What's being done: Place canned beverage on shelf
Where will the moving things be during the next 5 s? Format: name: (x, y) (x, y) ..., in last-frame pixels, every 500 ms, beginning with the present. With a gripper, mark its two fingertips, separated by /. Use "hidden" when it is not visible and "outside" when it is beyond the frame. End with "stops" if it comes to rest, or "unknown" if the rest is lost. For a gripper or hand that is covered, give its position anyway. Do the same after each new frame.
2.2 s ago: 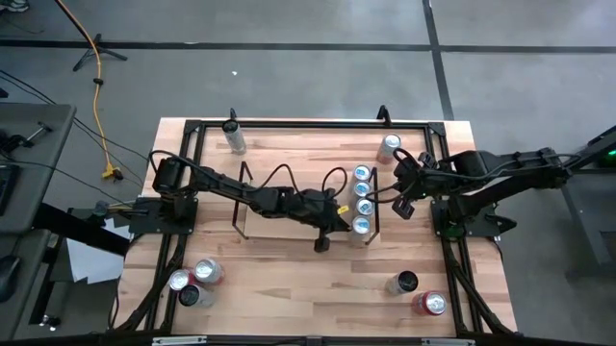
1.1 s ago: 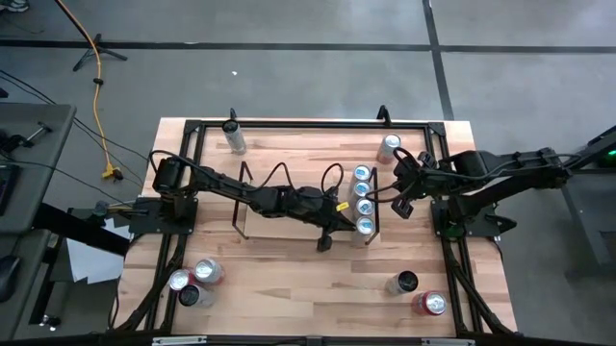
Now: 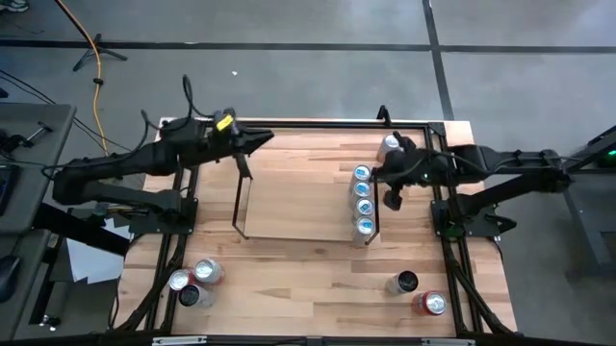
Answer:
slim can with black lid: hidden hidden hidden hidden hidden (234, 136) (234, 136) (234, 136) (234, 136) (238, 126) (272, 128)
robot's left gripper: (273, 133)/(273, 133) (300, 156)/(300, 156) (277, 148)/(277, 148) (266, 134)/(266, 135) (260, 122)/(264, 136) (246, 108)/(257, 121) (218, 113)/(236, 118) (219, 125)/(237, 127) (223, 129)/(240, 130) (227, 123)/(239, 124) (271, 110)/(278, 120)
robot's right gripper: (371, 173)/(371, 173) (360, 155)/(360, 155) (354, 152)/(354, 152) (353, 154)/(355, 150) (350, 159)/(358, 142) (350, 159)/(360, 142) (350, 163)/(360, 146) (348, 169)/(358, 151) stops

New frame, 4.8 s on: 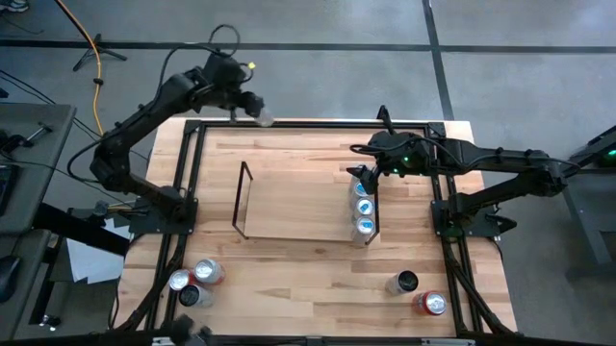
slim can with black lid: (257, 111) (295, 155) (319, 175) (326, 180) (331, 185) stops
robot's left gripper: (248, 100)/(258, 104) (292, 142)/(294, 156) (322, 165)/(318, 178) (333, 175)/(328, 188) (336, 176)/(330, 189) (335, 177)/(331, 190) (341, 177)/(338, 191) (341, 177)/(337, 191) (342, 171)/(334, 194) (323, 150)/(317, 174) (300, 113)/(298, 139)
robot's right gripper: (347, 168)/(358, 152) (354, 162)/(365, 147) (362, 155)/(374, 140) (363, 153)/(376, 140) (363, 153)/(376, 139) (363, 153)/(376, 139) (363, 153)/(376, 139) (363, 153)/(376, 139) (363, 153)/(376, 139) (363, 155)/(375, 139) (343, 177)/(348, 156)

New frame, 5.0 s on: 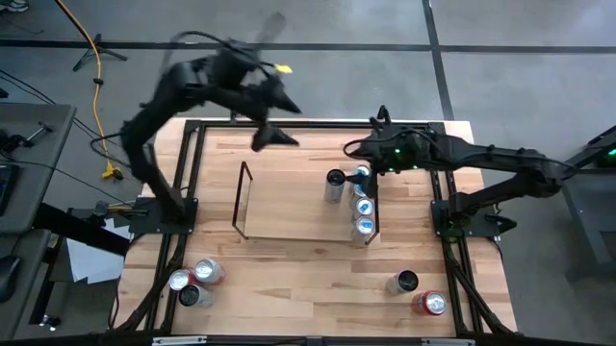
robot's left gripper: (300, 113)/(298, 139) (273, 97)/(280, 124) (270, 109)/(276, 129) (277, 114)/(284, 133) (283, 117)/(291, 135) stops
robot's right gripper: (343, 177)/(348, 156) (335, 184)/(338, 163) (333, 187)/(335, 167) (331, 189)/(332, 169) (334, 188)/(335, 170) (334, 184)/(337, 170) (338, 177)/(342, 163) stops

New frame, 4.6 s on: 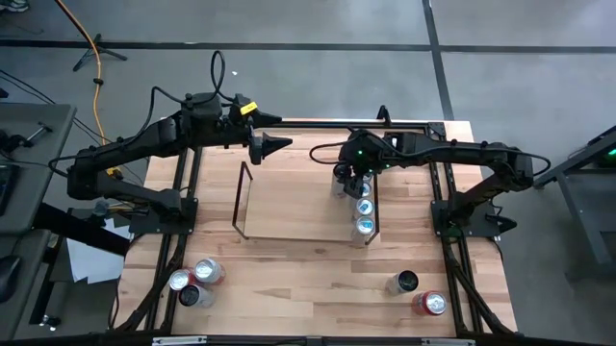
robot's left gripper: (282, 120)/(290, 139) (282, 120)/(290, 139) (279, 115)/(286, 134) (258, 115)/(262, 136) (264, 135)/(265, 156) (268, 135)/(270, 159) (267, 134)/(271, 159) (266, 131)/(271, 156) (265, 128)/(271, 153) (263, 125)/(270, 147) (264, 128)/(270, 153)
robot's right gripper: (339, 181)/(344, 166) (340, 183)/(346, 167) (343, 181)/(350, 158) (362, 171)/(369, 148) (364, 167)/(371, 143) (353, 162)/(356, 138) (344, 159)/(348, 136) (344, 164)/(347, 142) (386, 240)/(392, 223) (405, 274)/(423, 256) (392, 287)/(415, 274)

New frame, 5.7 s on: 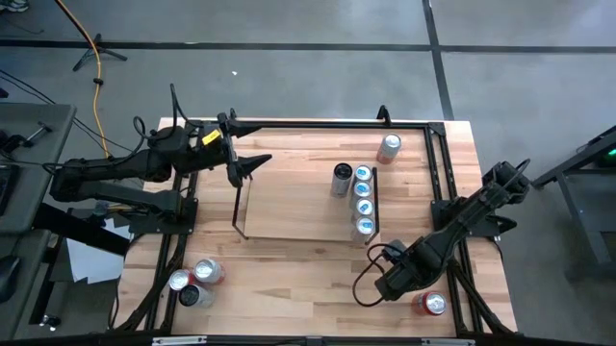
slim can with black lid: hidden hidden (328, 252) (327, 228) hidden hidden hidden hidden hidden hidden hidden
robot's left gripper: (264, 127)/(270, 153) (263, 126)/(270, 152) (262, 125)/(269, 149) (266, 134)/(268, 155) (271, 142)/(271, 162) (282, 166)/(287, 189) (299, 188)/(304, 208) (319, 218)/(319, 218) (326, 230)/(326, 230) (323, 222)/(323, 222) (325, 222)/(325, 222)
robot's right gripper: (391, 289)/(414, 276) (399, 290)/(413, 280) (368, 279)/(376, 266) (330, 224)/(336, 208) (342, 218)/(347, 203) (341, 219)/(346, 203) (339, 222)/(345, 205) (339, 223)/(344, 206) stops

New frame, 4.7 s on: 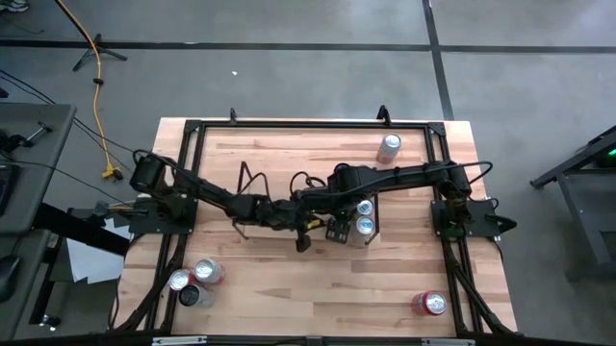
robot's left gripper: (324, 223)/(324, 223) (325, 221)/(325, 221) (325, 221)/(325, 221) (322, 221)/(322, 221) (304, 199)/(304, 199) (277, 174)/(277, 174) (268, 173)/(268, 173) (266, 156)/(266, 156) stops
robot's right gripper: (337, 227)/(342, 210) (336, 226)/(341, 209) (334, 226)/(338, 208) (335, 228)/(339, 203) (340, 218)/(340, 193) (337, 203)/(335, 178) (342, 202)/(328, 180) (346, 208)/(322, 192) (346, 212)/(323, 199) stops

